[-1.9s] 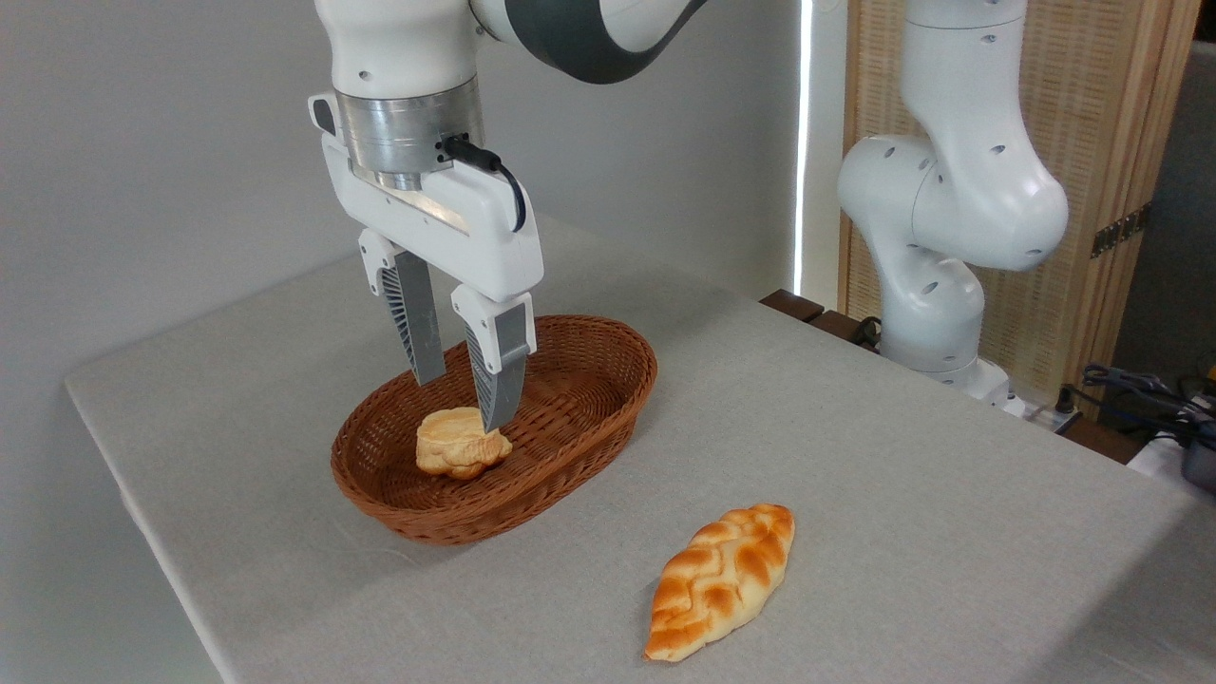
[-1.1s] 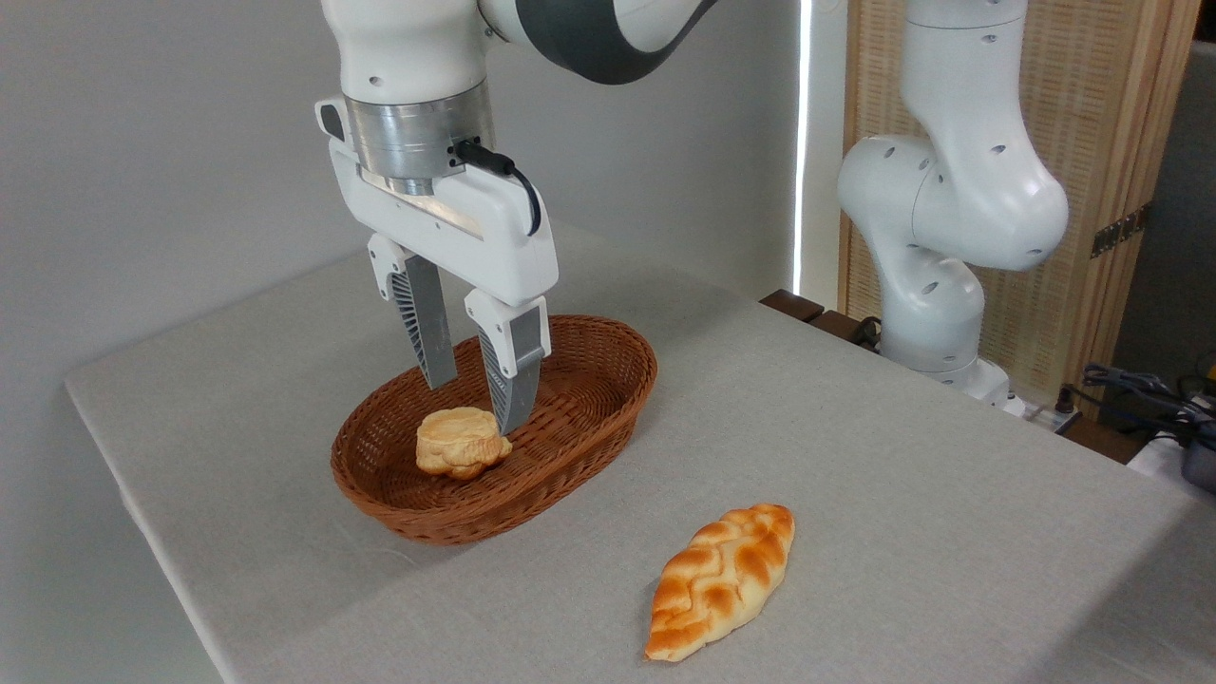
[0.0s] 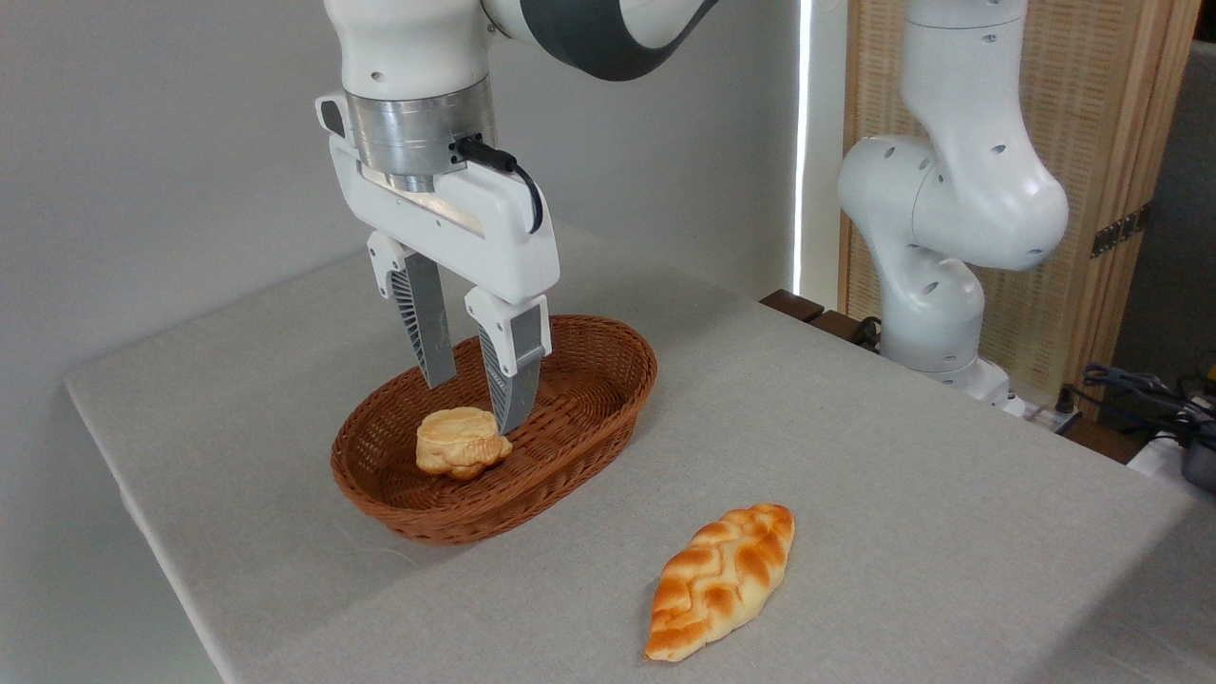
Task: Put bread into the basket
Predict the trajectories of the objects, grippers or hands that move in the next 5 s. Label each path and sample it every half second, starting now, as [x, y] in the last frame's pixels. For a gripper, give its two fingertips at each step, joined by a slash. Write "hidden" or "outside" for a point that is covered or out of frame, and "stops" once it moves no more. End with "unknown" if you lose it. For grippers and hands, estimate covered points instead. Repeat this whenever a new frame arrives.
robot gripper: [441, 386]/[509, 431] [441, 386]/[509, 431] [441, 386]/[509, 431] [441, 386]/[509, 431] [439, 384]/[508, 431] [438, 383]/[506, 430] [441, 382]/[509, 430] [450, 383]/[518, 431] [460, 384]/[527, 433] [538, 443]/[606, 496] [615, 515]/[680, 574]

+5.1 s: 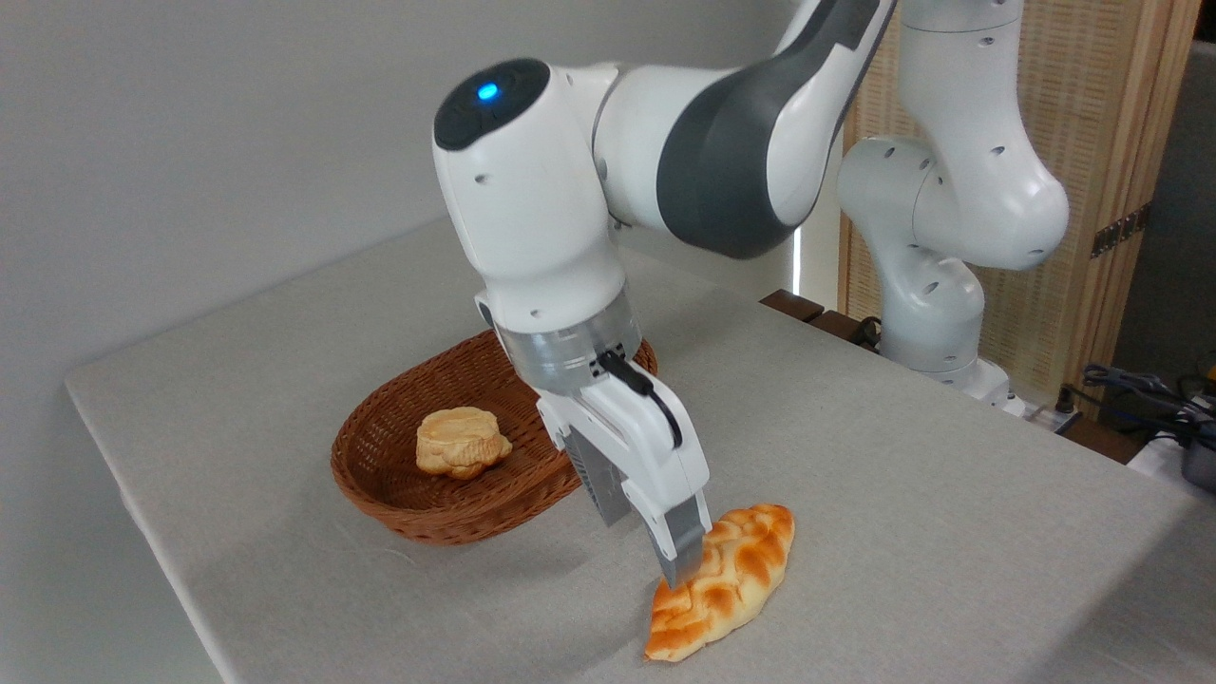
braided golden bread loaf: [722, 579] [722, 579] [722, 579] [722, 579] [720, 577] [718, 576] [717, 576] [715, 576] [696, 559] [605, 473] [525, 395]
robot gripper: [619, 521]/[684, 579] [623, 532]/[687, 593] [630, 545]/[695, 608] [668, 566]/[740, 632] [676, 575]/[744, 644] [675, 582]/[734, 643] [672, 586]/[716, 629] [669, 582]/[706, 617] [653, 556]/[688, 588] [568, 464]/[599, 489] [490, 387]/[511, 412]

